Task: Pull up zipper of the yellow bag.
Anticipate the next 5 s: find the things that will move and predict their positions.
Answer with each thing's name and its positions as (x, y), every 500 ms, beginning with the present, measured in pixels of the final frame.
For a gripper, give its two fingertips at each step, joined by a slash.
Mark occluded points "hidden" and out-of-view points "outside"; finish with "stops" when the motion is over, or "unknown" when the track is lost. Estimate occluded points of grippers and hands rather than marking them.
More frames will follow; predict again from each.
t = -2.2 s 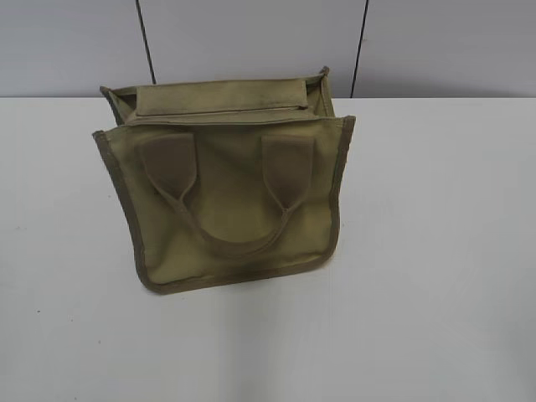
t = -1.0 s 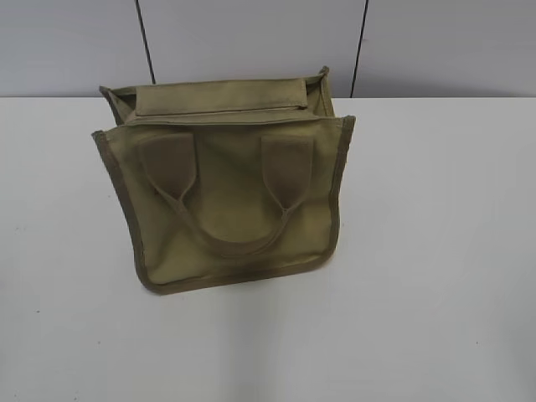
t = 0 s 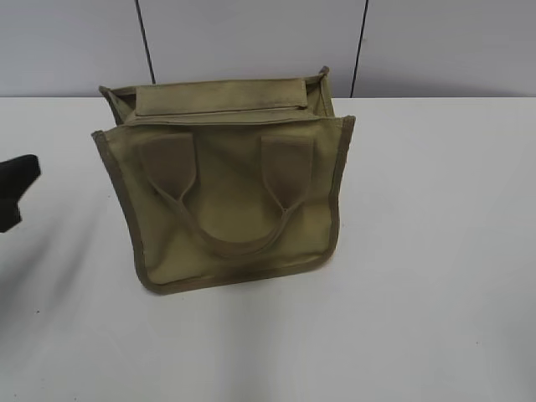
robot's left gripper: outside/(23, 160) (127, 206)/(145, 220) (150, 198)/(165, 206) (154, 187)/(166, 195) (156, 183)/(163, 188) (148, 169)/(149, 169) (98, 128)/(99, 128) (99, 100)/(100, 101) (90, 93)/(91, 94) (82, 91)/(83, 91) (83, 91)/(83, 92)
robot's right gripper: outside outside outside outside outside outside outside outside outside (251, 73)/(303, 78) (92, 90)/(120, 92)

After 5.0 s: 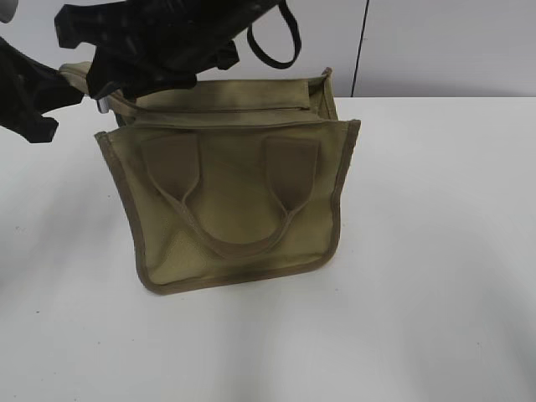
robot's left gripper: (82, 91)/(83, 92) (83, 92)/(84, 92) (83, 92)/(84, 92) (82, 90)/(83, 90) (76, 81)/(77, 82) (62, 77)/(62, 77) (58, 75)/(58, 76) (60, 76)/(61, 76) stops
robot's right gripper: (95, 88)/(124, 89) (94, 99)/(120, 101) (85, 109)/(110, 111) (92, 101)/(101, 102) (101, 115)/(110, 116) (138, 97)/(145, 98) (230, 119)/(230, 119) (145, 102)/(170, 100) (139, 114)/(163, 110) (143, 117)/(154, 115) (147, 110)/(148, 110)

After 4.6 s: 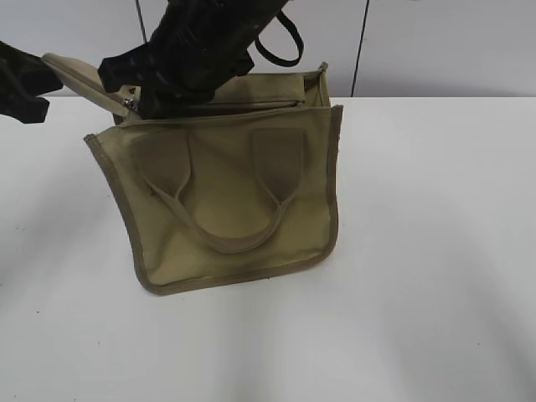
robot's left gripper: (64, 77)/(64, 77) (63, 76)/(63, 77) (60, 74)/(61, 74) (60, 74)/(60, 74) (62, 74)/(63, 74) (55, 122)/(90, 130) outside/(31, 96) outside/(45, 145) outside outside outside
robot's right gripper: (146, 116)/(152, 115) (146, 104)/(147, 104) (173, 108)/(173, 108) (247, 119)/(247, 119) (323, 94)/(324, 94) (307, 64)/(351, 48) (415, 135)/(465, 107) (519, 239)/outside outside outside outside

